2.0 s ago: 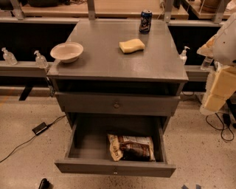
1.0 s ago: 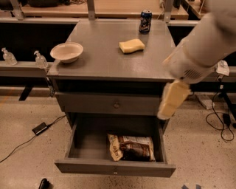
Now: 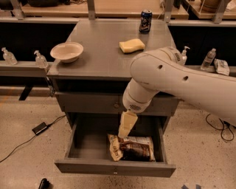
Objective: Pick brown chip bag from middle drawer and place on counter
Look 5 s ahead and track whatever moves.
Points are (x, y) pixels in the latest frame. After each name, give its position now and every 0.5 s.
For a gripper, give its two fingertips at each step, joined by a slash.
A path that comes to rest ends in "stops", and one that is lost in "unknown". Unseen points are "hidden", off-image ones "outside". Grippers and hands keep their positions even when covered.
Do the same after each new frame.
brown chip bag: (131, 148) (131, 148) (131, 148) (131, 148) (131, 148) (131, 148) (131, 148) (132, 149) (131, 147) (132, 142) (136, 138)
robot gripper: (122, 136)/(126, 93) (128, 143)/(131, 104) (136, 152)/(136, 117) (135, 153)/(135, 117) (133, 156)/(133, 122) (131, 160)/(130, 128) (130, 161)/(128, 131) (130, 161)/(126, 138) (129, 153)/(126, 139) (130, 144)/(128, 137) (135, 140)/(133, 131)

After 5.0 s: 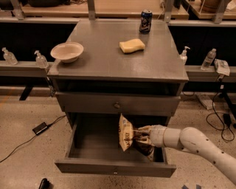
brown chip bag: (136, 138) (144, 134) (152, 130) (137, 124) (139, 117) (143, 109) (148, 99) (144, 96) (146, 91) (152, 79) (157, 69)
robot gripper: (135, 140)/(133, 131) (144, 137)/(143, 128) (153, 134)/(152, 124) (139, 127)/(138, 117) (141, 120)/(141, 109) (146, 111)/(146, 98) (153, 99)/(155, 86) (149, 96)/(150, 82) (151, 91)/(153, 76) (159, 80)/(160, 65) (166, 68)/(168, 51)

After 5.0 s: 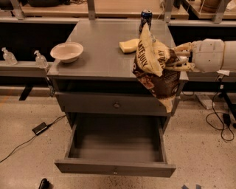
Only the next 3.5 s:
brown chip bag: (157, 69) (154, 64) (153, 54) (151, 46) (148, 44) (146, 43) (142, 52) (141, 58)
robot gripper: (166, 68)/(168, 51) (162, 63)/(165, 47) (158, 51)/(163, 35) (156, 43)/(160, 27) (154, 43)/(156, 27) (152, 42)/(152, 28) (148, 47)/(145, 28) (150, 57)/(152, 9)

